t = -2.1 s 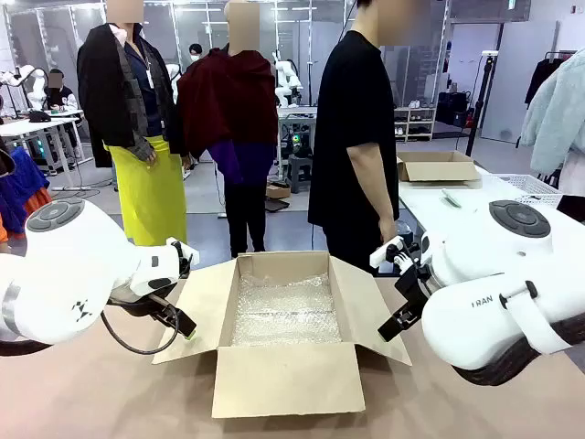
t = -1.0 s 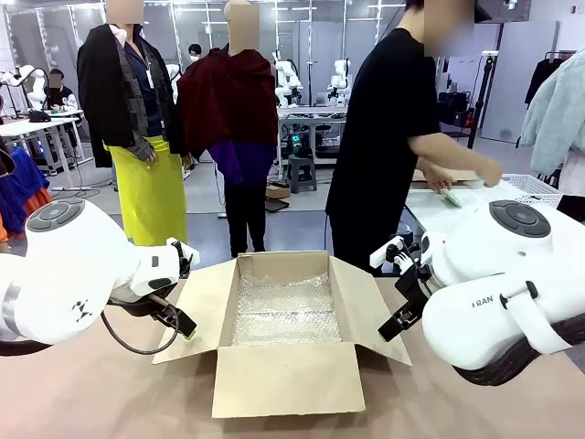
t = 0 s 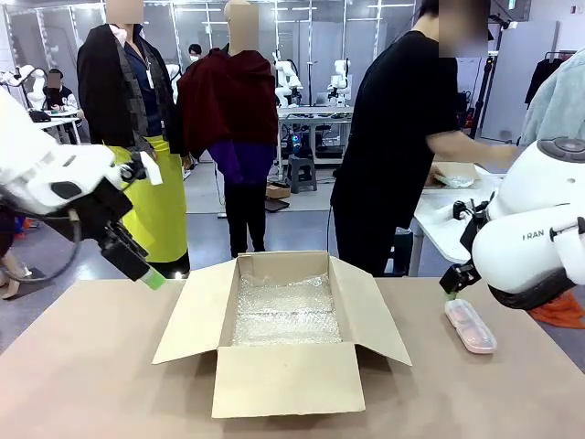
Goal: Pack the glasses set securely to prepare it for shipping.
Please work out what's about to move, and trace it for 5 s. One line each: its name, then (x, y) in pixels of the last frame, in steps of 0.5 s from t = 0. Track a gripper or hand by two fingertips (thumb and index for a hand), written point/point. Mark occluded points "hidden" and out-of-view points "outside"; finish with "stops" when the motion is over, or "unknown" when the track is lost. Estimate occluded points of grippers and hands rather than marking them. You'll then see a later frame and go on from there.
pink glasses case: (470, 326) (470, 326) (470, 326) (470, 326) (470, 326) (470, 326) (471, 326) (461, 303) (426, 260) (358, 255) (319, 267)
green glasses case: (454, 181) (439, 175) (426, 173) (431, 166) (431, 162) (421, 164) (421, 165) (423, 165) (421, 168) hidden hidden
hand on the left: (523, 156)/(529, 164) (463, 160)/(458, 171) (449, 157)/(446, 168) (452, 155)/(455, 162) (445, 163)/(453, 168) (434, 164)/(440, 170) (431, 162)/(437, 167) (426, 164)/(431, 171) (417, 168)/(417, 177) (397, 180)/(399, 189) outside
hand on the right: (436, 182)/(446, 179) (423, 177)/(434, 175) (412, 177)/(424, 177) (409, 174)/(422, 174) (410, 170)/(422, 170) (415, 157)/(425, 159) (420, 155)/(431, 158) (422, 155)/(434, 158) (423, 157)/(435, 158) (413, 184)/(425, 183) outside
robot's left gripper: (162, 285)/(147, 258) (146, 276)/(135, 251) stops
robot's right gripper: (488, 284)/(449, 297) (489, 287)/(448, 296) (496, 305)/(455, 311) (498, 324)/(456, 326) (493, 330)/(451, 330) (490, 332)/(453, 332) (481, 335)/(455, 334) (479, 315)/(452, 315) (436, 263)/(420, 274) (354, 253)/(353, 268) (301, 269)/(301, 284)

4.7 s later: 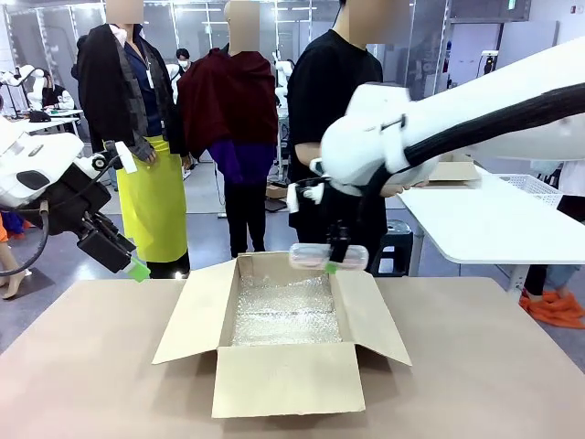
pink glasses case: (328, 257) (313, 274) (299, 291) (290, 302) stops
green glasses case: hidden hidden hidden hidden hidden hidden hidden (408, 201) (408, 201) (409, 204) (414, 219)
hand on the left: (390, 187)/(393, 196) outside outside outside outside outside outside (405, 198)/(406, 208) (404, 199)/(404, 209) (407, 203)/(405, 213) (412, 218)/(408, 230)
hand on the right: (413, 184)/(425, 183) outside outside outside outside outside outside (422, 199)/(428, 207) (423, 199)/(428, 207) (426, 200)/(430, 210) (421, 209)/(432, 213)
robot's right gripper: (327, 258)/(327, 273) (297, 280)/(297, 296) (290, 292)/(290, 308) (291, 286)/(289, 307) (292, 285)/(290, 307) (292, 285)/(290, 307) (292, 285)/(290, 307) (316, 254)/(308, 274) (370, 240)/(353, 258) (460, 243)/(429, 258) (496, 244)/(458, 257)

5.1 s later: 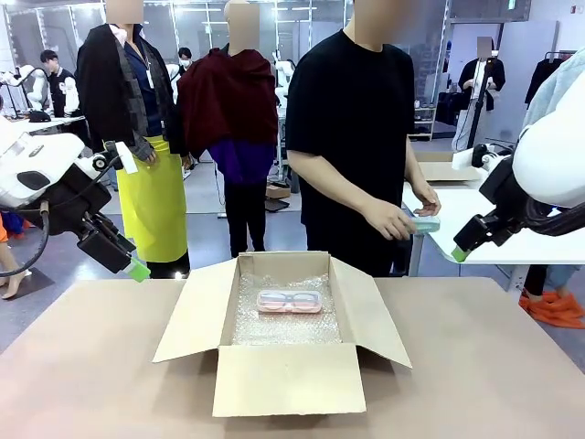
green glasses case: (416, 225) (430, 290) (451, 316) stops
clear bubble wrap sheet: (462, 218) (462, 218) (462, 218) (462, 218) (462, 218) (462, 218) (456, 212) (448, 204) (452, 194) (460, 189) (451, 198)
hand on the left: (413, 224)/(409, 237) (427, 278)/(431, 294) (442, 305)/(457, 320) (417, 277)/(421, 292) (392, 249)/(386, 264) (455, 239)/(456, 257) (459, 222)/(462, 238) (449, 204)/(452, 216) (451, 183)/(454, 193) (460, 171)/(457, 181) (453, 178)/(448, 189)
hand on the right: (418, 212)/(432, 214) (412, 210)/(425, 212) (402, 202)/(412, 206) (410, 194)/(421, 195) (418, 186)/(430, 185) outside outside (431, 186)/(441, 181) (436, 181)/(447, 179) (443, 170)/(454, 169) (448, 173)/(458, 174)
robot's right gripper: (494, 245)/(456, 258) (492, 246)/(455, 259) (492, 246)/(455, 259) (497, 242)/(472, 267) (480, 238)/(499, 270) (472, 240)/(487, 271) (455, 264)/(466, 291) (447, 284)/(458, 309) (446, 298)/(455, 323) (446, 308)/(455, 333) (444, 313)/(451, 334)

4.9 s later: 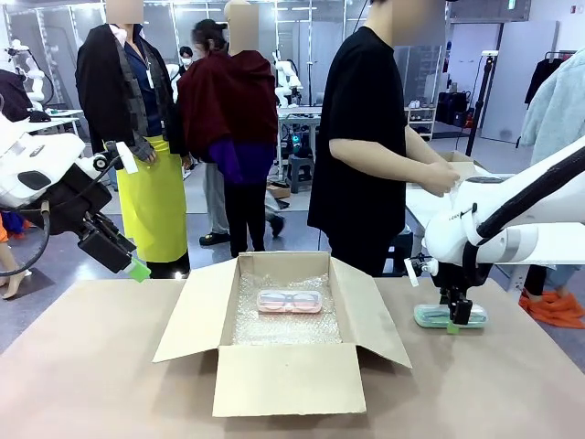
green glasses case: (451, 316) (451, 306) (450, 284) (427, 257) (360, 260) (307, 283) (289, 310) (289, 326) (290, 330) stops
clear bubble wrap sheet: (453, 197) (440, 202) (434, 205) (443, 204) (448, 207) (445, 207) hidden hidden hidden hidden (464, 112)
hand on the left: (458, 176)/(453, 187) (433, 189)/(428, 200) (425, 191)/(423, 201) (465, 189)/(463, 200) (498, 205)/(492, 216) (489, 213)/(484, 223) outside outside outside (485, 114)/(491, 122) (478, 102)/(479, 110)
hand on the right: (448, 171)/(458, 172) (448, 181)/(458, 182) (448, 187)/(458, 187) outside (422, 189)/(436, 192) outside outside outside outside outside (430, 137)/(440, 133)
robot's right gripper: (443, 312)/(451, 335) (447, 313)/(452, 329) (446, 279)/(449, 294) (432, 258)/(435, 271) (355, 255)/(354, 268) (303, 283)/(299, 298) (286, 308)/(280, 324) (291, 325)/(286, 343) (291, 317)/(284, 340) stops

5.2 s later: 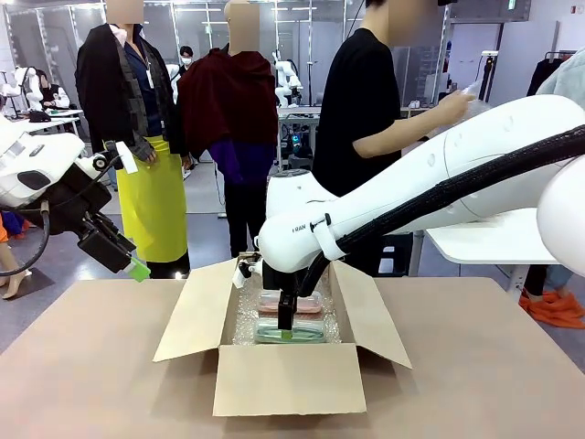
open brown cardboard box: hidden (460, 196) (454, 195) (449, 193) (444, 192) (442, 192) stops
clear bubble wrap sheet: (464, 112) (437, 103) (443, 183) stops
hand on the left: (473, 94)/(471, 102) (461, 90)/(464, 99) outside outside (437, 186)/(434, 195) (438, 186)/(435, 194) (439, 185)/(436, 193) (434, 184)/(430, 192) (427, 185)/(423, 193) stops
hand on the right: (430, 137)/(440, 133) outside (466, 189)/(482, 180) outside outside outside outside outside (409, 167)/(415, 170) outside outside
robot's left gripper: (146, 277)/(135, 251) (145, 266)/(131, 246) (143, 246)/(123, 253) (136, 232)/(128, 258) (142, 245)/(138, 273) (143, 244)/(139, 271) (146, 252)/(143, 279) (154, 274)/(156, 301) (167, 278)/(169, 305) (186, 283)/(188, 311) (197, 287)/(199, 313)
robot's right gripper: (292, 314)/(285, 340) (293, 303)/(286, 329) (322, 259)/(307, 283) (396, 246)/(366, 265) (477, 239)/(433, 253) stops

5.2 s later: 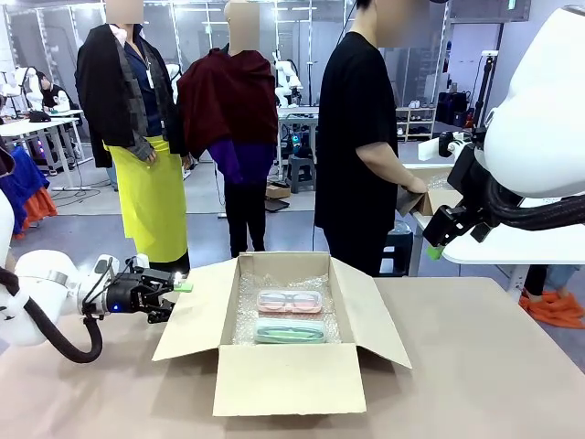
pink glasses case: (290, 302) (290, 302) (288, 301) (287, 301) (250, 302) (203, 304) (165, 304) (137, 303) (121, 303) stops
green glasses case: (290, 331) (290, 331) (288, 331) (287, 331) (245, 332) (193, 334) (150, 334) (119, 333) (101, 333) stops
open cardboard box lined with bubble wrap: (284, 325) (284, 325) (283, 325) (281, 325) (236, 326) (181, 327) (136, 327) (106, 327) (88, 327) stops
open brown cardboard box: (439, 191) (439, 191) (439, 191) (439, 191) (439, 191) (439, 191) (438, 191) (437, 192) (434, 192) (427, 193) (436, 185)
hand on the left: (427, 186)/(422, 194) (427, 186)/(422, 194) (427, 186)/(422, 194) (427, 186)/(422, 194) (427, 186)/(422, 194) (427, 186)/(422, 194) (427, 186)/(422, 194) (426, 186)/(422, 195) (426, 187)/(421, 195) (426, 187)/(419, 194) (396, 194)/(395, 225)
hand on the right: outside outside outside outside outside outside outside outside (432, 165)/(440, 170) (437, 172)/(447, 179) (445, 162)/(456, 166)
robot's left gripper: (193, 288)/(195, 310) (192, 293)/(194, 306) (192, 299)/(192, 300) (191, 299)/(192, 300) (157, 298)/(157, 299) (100, 293)/(100, 294) (38, 297)/(38, 298) (6, 298)/(6, 299) outside outside outside

